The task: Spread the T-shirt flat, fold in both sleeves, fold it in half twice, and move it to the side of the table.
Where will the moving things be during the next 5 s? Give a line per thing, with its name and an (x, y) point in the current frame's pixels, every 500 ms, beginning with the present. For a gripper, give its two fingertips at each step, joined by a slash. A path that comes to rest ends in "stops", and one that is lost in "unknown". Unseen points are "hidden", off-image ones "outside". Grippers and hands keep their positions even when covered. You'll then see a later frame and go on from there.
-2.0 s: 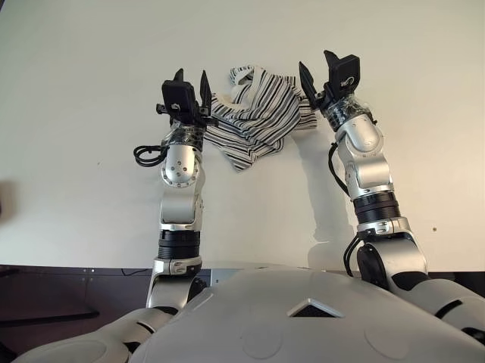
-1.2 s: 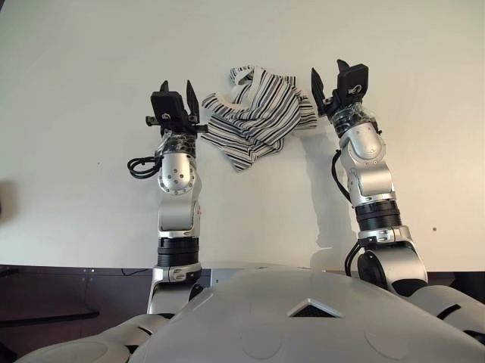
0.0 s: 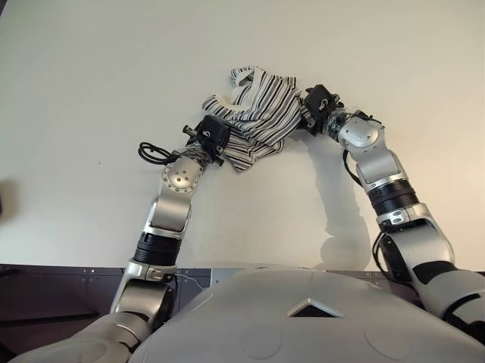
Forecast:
black and white striped T-shirt: (260, 117) (274, 165) (272, 170) (271, 175) (271, 179) (272, 172) (280, 145) (283, 146) (287, 147) (289, 147) (286, 143)
left gripper: (214, 130)/(227, 139) (199, 149)/(209, 166) (206, 141)/(216, 157) (213, 134)/(222, 149) (219, 143)/(225, 154) (218, 136)/(222, 140) (211, 95)/(215, 98) (211, 87)/(215, 90) (211, 78)/(214, 82) (208, 66)/(212, 70) (194, 34)/(206, 42)
right gripper: (299, 110)/(307, 91) (332, 201)/(333, 175) (328, 176)/(332, 154) (325, 150)/(331, 132) (323, 142)/(330, 127) (331, 127)/(335, 121) (353, 90)/(359, 84) (356, 80)/(361, 74) (359, 70)/(363, 65) (361, 61)/(365, 56) (357, 57)/(362, 50)

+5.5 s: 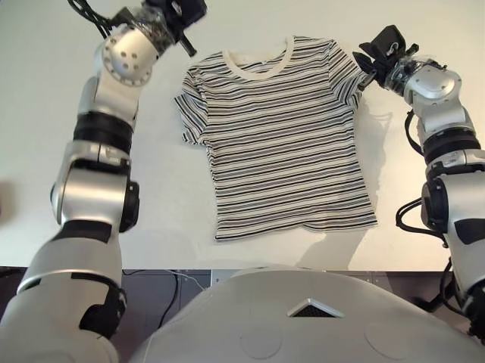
black and white striped T-shirt: (282, 140) (280, 142) (280, 154) (288, 154) (289, 152) (282, 154) (281, 153) (283, 146) (285, 144) (288, 150) (288, 150)
left gripper: (180, 3)/(199, 14) (221, 166)/(225, 174) (223, 187)/(225, 195) (205, 144)/(208, 150) (206, 101)/(211, 107) (191, 125)/(196, 132) (234, 150)/(236, 157) (238, 156)/(240, 162) (239, 171)/(241, 178) (203, 163)/(207, 169) (169, 100)/(175, 104)
right gripper: (352, 52)/(359, 45) (340, 173)/(341, 166) (353, 147)/(356, 137) (367, 118)/(371, 110) (360, 110)/(365, 102) (386, 91)/(393, 83) (336, 148)/(339, 138) (337, 151)/(339, 141) (338, 164)/(339, 155) (343, 160)/(345, 151) (348, 92)/(354, 82)

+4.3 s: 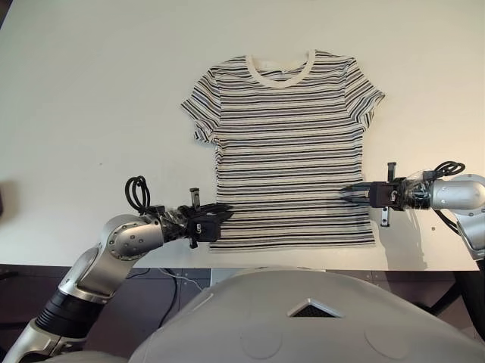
left gripper: (233, 205)/(233, 213) (158, 99)/(167, 103) (184, 101)/(188, 107) (185, 100)/(188, 104) (197, 85)/(200, 89) (208, 70)/(212, 74) (240, 80)/(243, 88) (192, 79)/(204, 85) (227, 129)/(233, 136) (234, 132)/(239, 140) (238, 131)/(244, 140)
right gripper: (339, 198)/(340, 190) (348, 104)/(353, 93) (348, 76)/(355, 67) (341, 82)/(347, 73) (337, 81)/(343, 72) (333, 79)/(339, 71) (326, 88)/(332, 80) (367, 83)/(375, 76) (371, 91)/(379, 84) (378, 96)/(382, 90) (382, 95)/(385, 89)

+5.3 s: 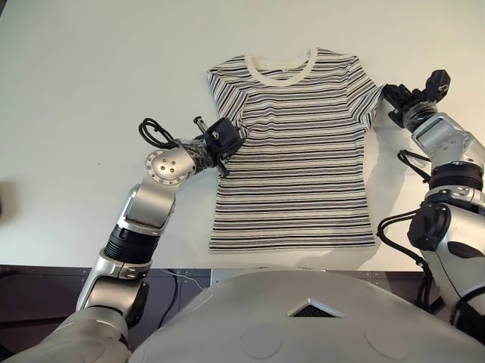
left gripper: (240, 129)/(246, 138) (228, 125)/(235, 135) (230, 126)/(236, 136) (230, 127)/(236, 137) (230, 127)/(236, 138) (230, 127)/(236, 138) (230, 127)/(236, 138) (230, 128)/(236, 138) (230, 128)/(236, 139) (231, 129)/(237, 140) (233, 132)/(239, 142)
right gripper: (383, 92)/(386, 85) (363, 86)/(366, 80) (350, 85)/(352, 79) (382, 93)/(384, 84) (388, 89)/(391, 79) (383, 89)/(386, 81) (381, 90)/(383, 82) (376, 97)/(379, 90) (364, 91)/(366, 85) (339, 83)/(341, 78) (323, 88)/(327, 83)

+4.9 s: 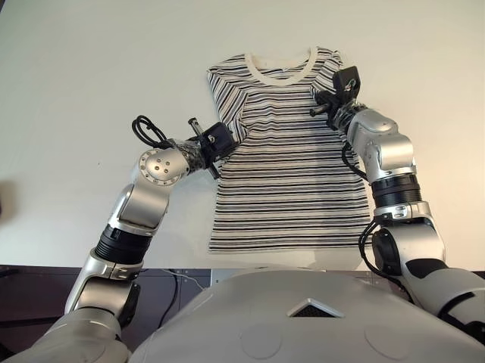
black and white striped T-shirt: (287, 153) (287, 154) (287, 154) (287, 155) (287, 155) (287, 155) (287, 155) (286, 151) (284, 134) (283, 116) (280, 104)
left gripper: (233, 132)/(239, 142) (229, 132)/(235, 144) (221, 180)/(224, 191) (207, 207)/(208, 219) (214, 233)/(211, 245) (224, 240)/(219, 252) (222, 240)/(219, 246) (221, 227)/(218, 232) (217, 164)/(216, 169) (214, 102)/(214, 106) (211, 57)/(213, 60)
right gripper: (314, 98)/(318, 92) (358, 51)/(365, 47) (336, 141)/(341, 135) (367, 180)/(369, 171) (382, 212)/(383, 201) (379, 219)/(378, 208) (367, 236)/(362, 226) (359, 221)/(356, 216) (356, 163)/(354, 158) (352, 105)/(352, 100) (346, 69)/(348, 64)

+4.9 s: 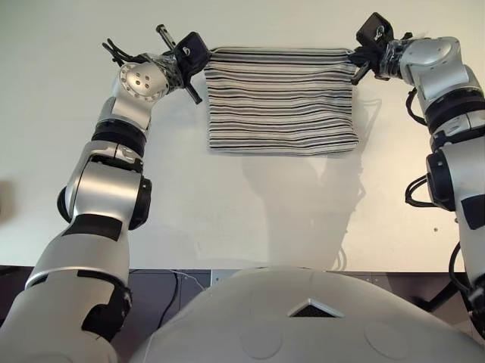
black and white striped T-shirt: (281, 101) (278, 117) (274, 132) (271, 147) (271, 147) (271, 147) (270, 148) (270, 148) (269, 149) (273, 151) (281, 159)
left gripper: (211, 52)/(212, 55) (214, 74)/(217, 80) (218, 96)/(222, 106) (221, 118)/(227, 131) (209, 188)/(210, 206) (225, 191)/(221, 210) (231, 197)/(225, 211) (230, 198)/(226, 205) (229, 198)/(225, 204) (228, 192)/(224, 198) (225, 167)/(225, 173)
right gripper: (349, 58)/(351, 54) (335, 111)/(334, 105) (320, 164)/(318, 157) (305, 216)/(301, 208) (356, 160)/(359, 145) (356, 168)/(358, 154) (343, 183)/(343, 171) (326, 205)/(320, 191) (313, 214)/(304, 202) (312, 207)/(309, 201) (332, 168)/(332, 161)

